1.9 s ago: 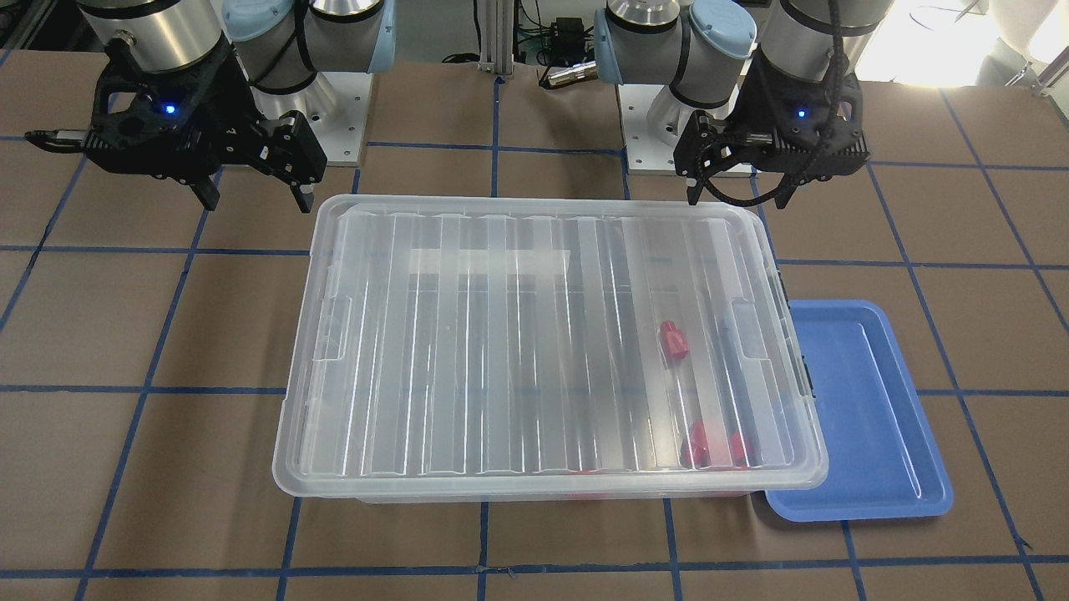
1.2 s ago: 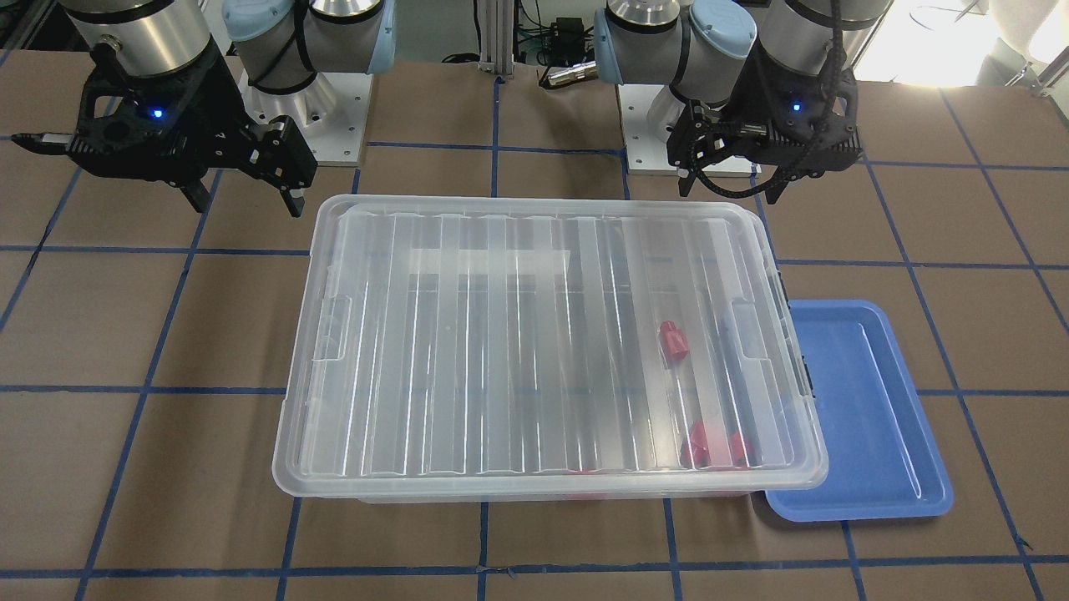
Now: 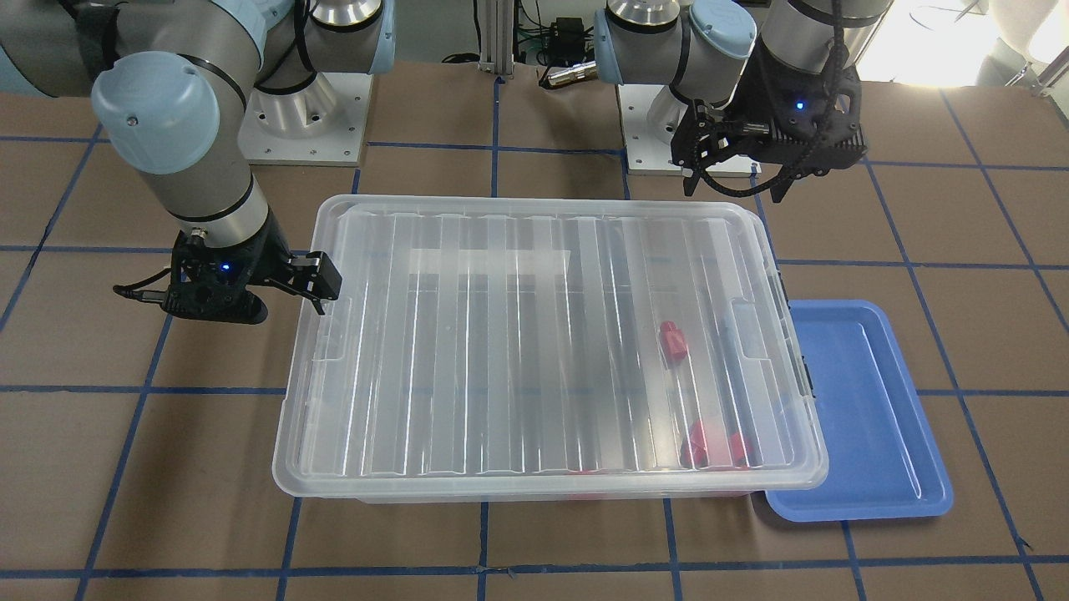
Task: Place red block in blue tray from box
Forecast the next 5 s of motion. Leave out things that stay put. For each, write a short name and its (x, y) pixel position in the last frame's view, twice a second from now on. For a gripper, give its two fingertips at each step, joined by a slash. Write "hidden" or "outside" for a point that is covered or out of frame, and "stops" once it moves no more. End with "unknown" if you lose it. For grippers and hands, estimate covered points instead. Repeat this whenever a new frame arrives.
clear plastic box lid: (545, 342) (505, 342) (466, 342) (429, 342) (412, 342) stops
robot's left gripper: (769, 198)/(690, 192) (769, 199)/(690, 193) (768, 200)/(689, 194) (768, 201)/(689, 195) (765, 206)/(687, 200) (753, 211)/(676, 206) (756, 244)/(686, 250) (731, 280)/(673, 300) (716, 292)/(665, 318) stops
robot's right gripper: (320, 306)/(248, 301) (308, 310)/(236, 305) (242, 314)/(167, 310) (194, 314)/(117, 308) (163, 312)/(84, 305) (139, 308)/(60, 302) (131, 299)/(49, 293) (165, 260)/(77, 256) (265, 216)/(175, 209) (286, 215)/(197, 208) (288, 215)/(199, 209)

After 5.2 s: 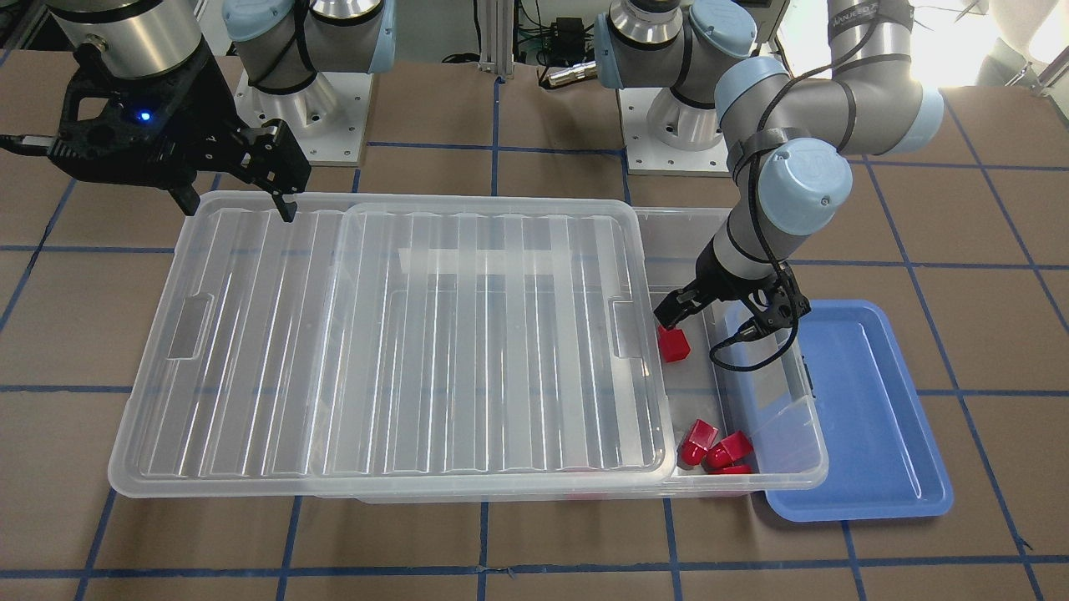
red block: (673, 342) (673, 342) (673, 342) (673, 342) (673, 342) (673, 342) (685, 337) (709, 327) (734, 317) (779, 337) (827, 362)
robot's left gripper: (715, 297)/(667, 323) (710, 300)/(662, 326) (705, 303)/(659, 328) (699, 308)/(653, 333) (693, 312)/(650, 336) (688, 316)/(648, 338) (679, 326)/(653, 339) (683, 327)/(666, 336) (722, 304)/(701, 312) (811, 300)/(787, 302) (869, 347)/(847, 345)

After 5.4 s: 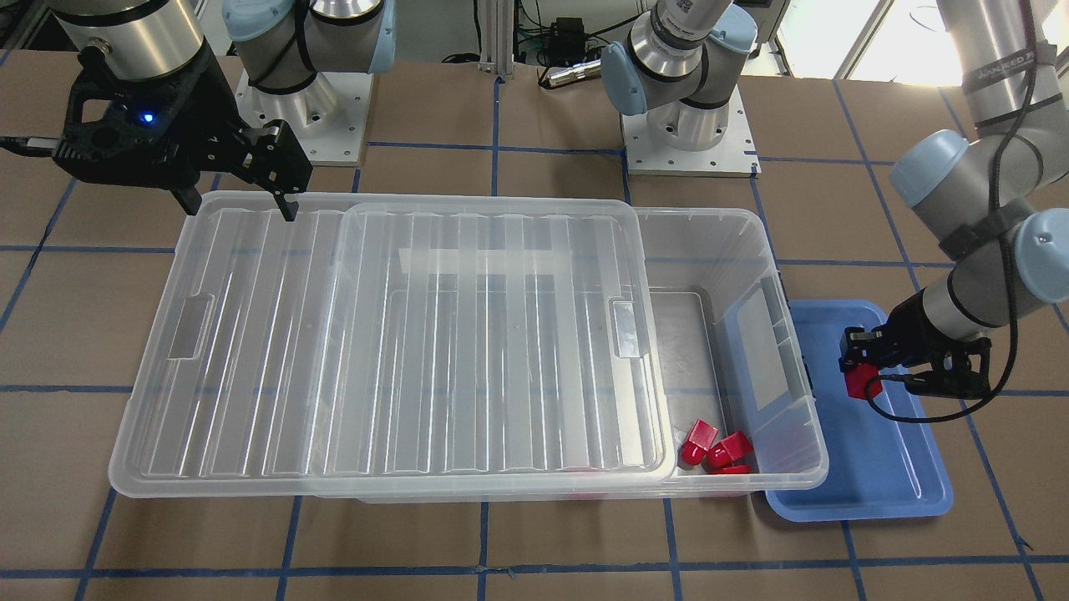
clear plastic box lid: (403, 342) (403, 342) (403, 342) (403, 342) (403, 342) (403, 342) (403, 342) (403, 342) (406, 342) (447, 342) (507, 342)
red block: (862, 381) (851, 382) (840, 383) stops
robot's left gripper: (862, 368)/(841, 366) (852, 379)/(831, 378) (892, 351)/(834, 354) (861, 292)/(783, 295) (807, 238)/(722, 237) (786, 219)/(704, 211) (799, 204)/(719, 201) stops
robot's right gripper: (289, 214)/(200, 208) (290, 214)/(201, 208) (290, 214)/(201, 208) (289, 214)/(201, 209) (290, 215)/(201, 209) (257, 220)/(166, 217) (109, 239)/(19, 235) (134, 296)/(56, 292) (152, 308)/(78, 305) (199, 313)/(129, 312) (261, 315)/(190, 313)

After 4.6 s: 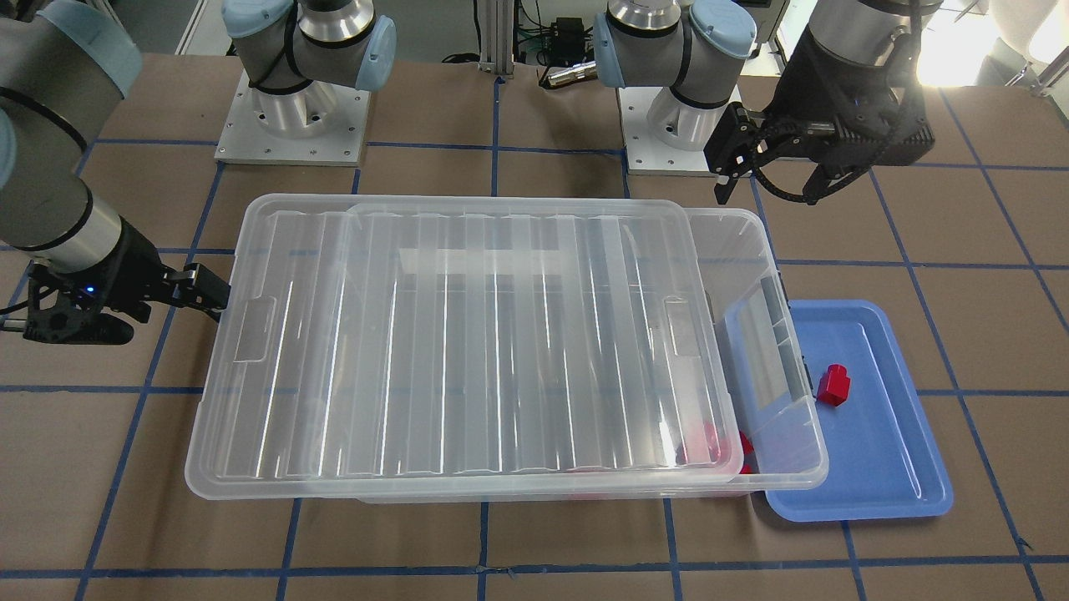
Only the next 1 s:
clear plastic box lid: (466, 342) (518, 342) (532, 342)
robot's right gripper: (217, 314)/(147, 314) (275, 314)/(205, 312) (280, 317)/(206, 315)

